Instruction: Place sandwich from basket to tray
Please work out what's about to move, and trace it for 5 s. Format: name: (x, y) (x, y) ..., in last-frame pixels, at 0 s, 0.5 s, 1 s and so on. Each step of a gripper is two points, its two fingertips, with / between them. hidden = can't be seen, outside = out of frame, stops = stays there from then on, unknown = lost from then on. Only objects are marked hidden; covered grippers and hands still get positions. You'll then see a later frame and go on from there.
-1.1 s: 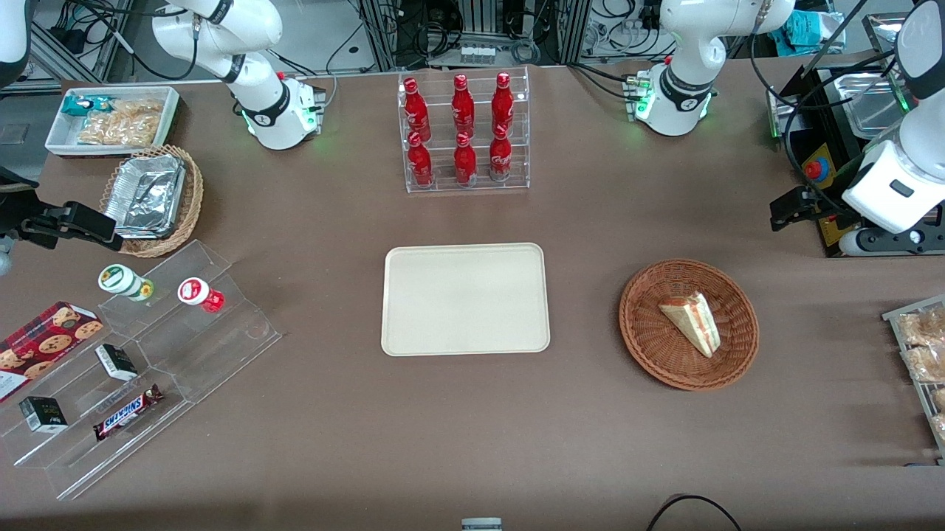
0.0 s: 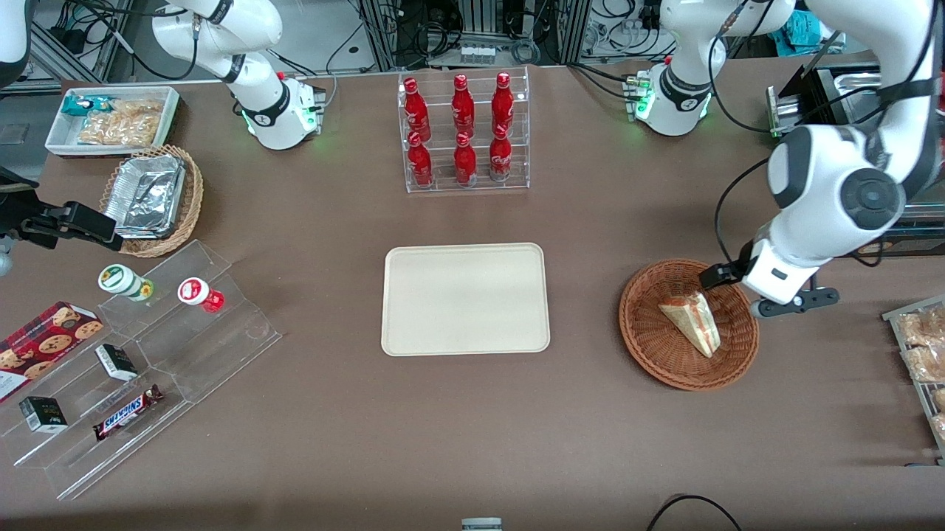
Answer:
triangular sandwich: (694, 322) (694, 322) (694, 322) (660, 318) (599, 312) (534, 306) (477, 298) (465, 296) stops
gripper: (706, 287)/(750, 277) (689, 308)/(718, 285) (680, 321)/(701, 298) (688, 315)/(693, 309) (640, 291)/(646, 289) (526, 281)/(532, 280) (464, 271)/(470, 271) (461, 277)/(466, 276) (457, 281)/(469, 280) (452, 269)/(493, 265) (524, 264)/(569, 254)

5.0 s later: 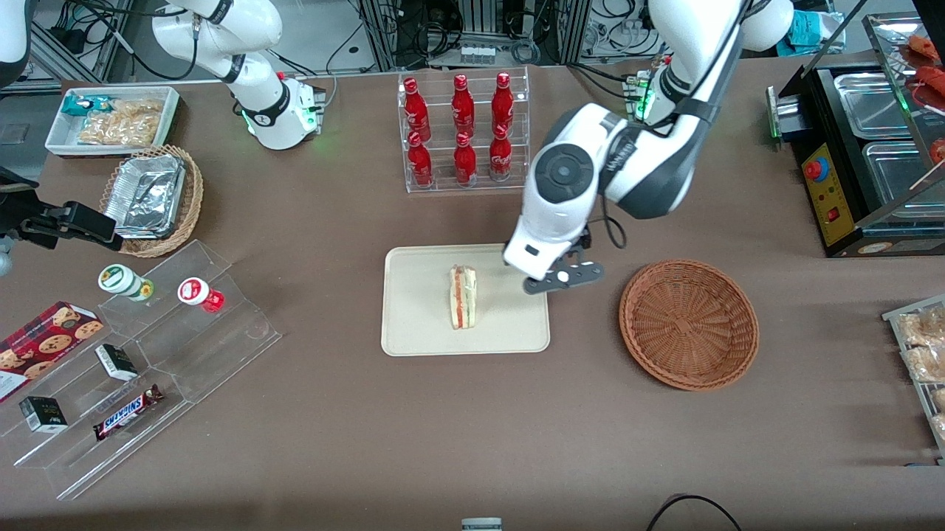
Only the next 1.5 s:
gripper: (524, 264)/(569, 254) (610, 259)/(658, 254) (698, 220)/(750, 218) (772, 198)/(832, 196)

